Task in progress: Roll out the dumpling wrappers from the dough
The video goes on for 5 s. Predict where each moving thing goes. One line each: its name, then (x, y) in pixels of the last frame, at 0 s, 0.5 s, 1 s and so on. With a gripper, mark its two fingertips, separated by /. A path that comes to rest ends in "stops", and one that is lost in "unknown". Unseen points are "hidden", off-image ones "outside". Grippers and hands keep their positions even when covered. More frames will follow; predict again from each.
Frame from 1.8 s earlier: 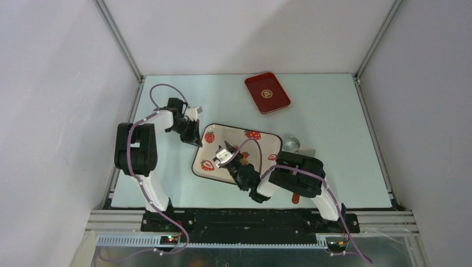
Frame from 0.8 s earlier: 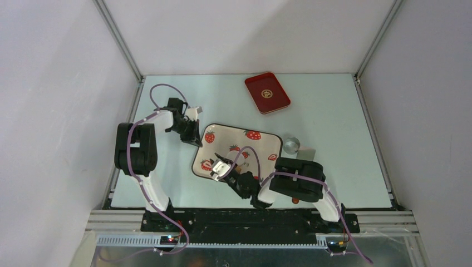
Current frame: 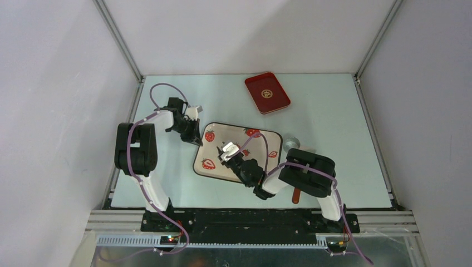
robot's right gripper: (218, 145)/(223, 142) (219, 144)/(224, 140) (221, 142)/(225, 138) (222, 141)/(226, 137) (224, 138)/(229, 135) (226, 136)/(231, 133) (227, 135)/(232, 132) (229, 133)/(234, 131) (230, 133)/(235, 130) (223, 141)/(228, 138) (221, 147)/(225, 143)

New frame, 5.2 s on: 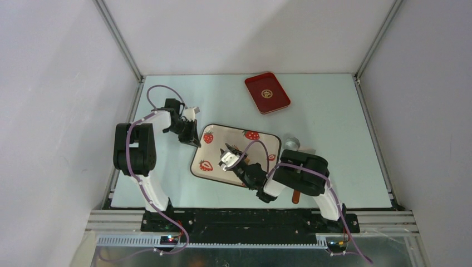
wooden dough roller: (237, 155) (235, 163) (234, 165) (234, 163) hidden (234, 161) (234, 162) (232, 155) (231, 146) (233, 147) (233, 151)
robot's right gripper: (221, 149)/(225, 144) (214, 159)/(218, 154) (212, 162)/(215, 157) (216, 154)/(219, 150) (219, 147)/(222, 143) (216, 151)/(220, 146) (217, 158)/(220, 153) (208, 151)/(212, 146) (224, 129)/(228, 126) (226, 132)/(231, 129) (224, 139)/(228, 137)

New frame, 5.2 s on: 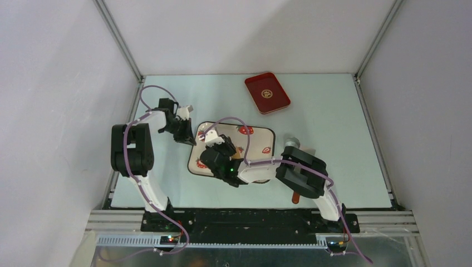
wooden dough roller: (232, 152) (232, 157) (231, 159) (230, 161) (227, 165) (223, 167) (229, 151) (234, 148) (231, 155) (230, 159) (228, 161)
robot's right gripper: (223, 140)/(228, 138) (219, 145)/(223, 143) (215, 149)/(220, 146) (214, 151)/(218, 148) (210, 155)/(213, 151) (201, 164)/(204, 160) (211, 133)/(216, 130) (216, 142)/(220, 139) (213, 147)/(217, 143) (211, 150)/(215, 147) (208, 154)/(212, 150)

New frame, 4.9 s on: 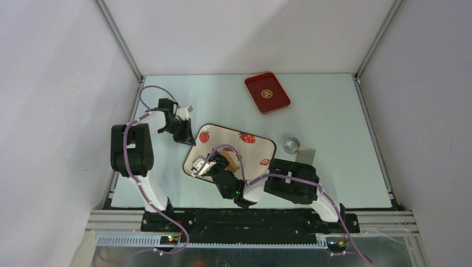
wooden dough roller: (228, 161) (224, 164) (223, 165) (226, 158) (232, 149) (230, 158) (229, 160) (228, 161) (225, 163) (224, 165) (223, 168)
robot's right gripper: (209, 153)/(212, 150) (205, 158)/(208, 154) (200, 164)/(203, 159) (201, 147)/(205, 143) (215, 140)/(218, 136) (211, 151)/(215, 147) (209, 153)/(213, 149) (208, 155)/(211, 151) (205, 158)/(209, 154) (203, 162)/(206, 157) (201, 165)/(204, 160)

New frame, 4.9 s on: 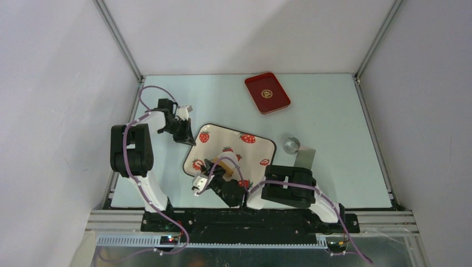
wooden dough roller: (223, 167) (221, 169) (230, 153) (234, 153) (231, 156) (229, 158) (228, 160) (227, 161) (226, 163) (225, 164) (224, 166)
robot's right gripper: (201, 165)/(204, 160) (200, 166)/(203, 161) (205, 146)/(209, 142) (216, 145)/(219, 141) (210, 151)/(213, 147) (209, 153)/(212, 148) (208, 154)/(211, 150) (206, 157)/(209, 152) (205, 159)/(208, 154) (205, 160)/(207, 156) (204, 163)/(206, 158)

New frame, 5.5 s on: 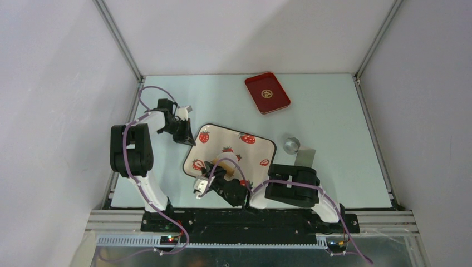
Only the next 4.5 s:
wooden dough roller: (223, 167) (227, 160) (231, 153) (234, 148) (229, 155) (225, 160) (222, 164) (224, 163) (228, 159) (225, 162)
robot's right gripper: (202, 167)/(204, 162) (202, 167)/(204, 162) (210, 145)/(213, 141) (213, 141)/(216, 137) (210, 147)/(213, 143) (203, 156)/(206, 152) (201, 159)/(204, 155) (201, 158)/(205, 154) (214, 147)/(217, 144) (206, 155)/(209, 151)

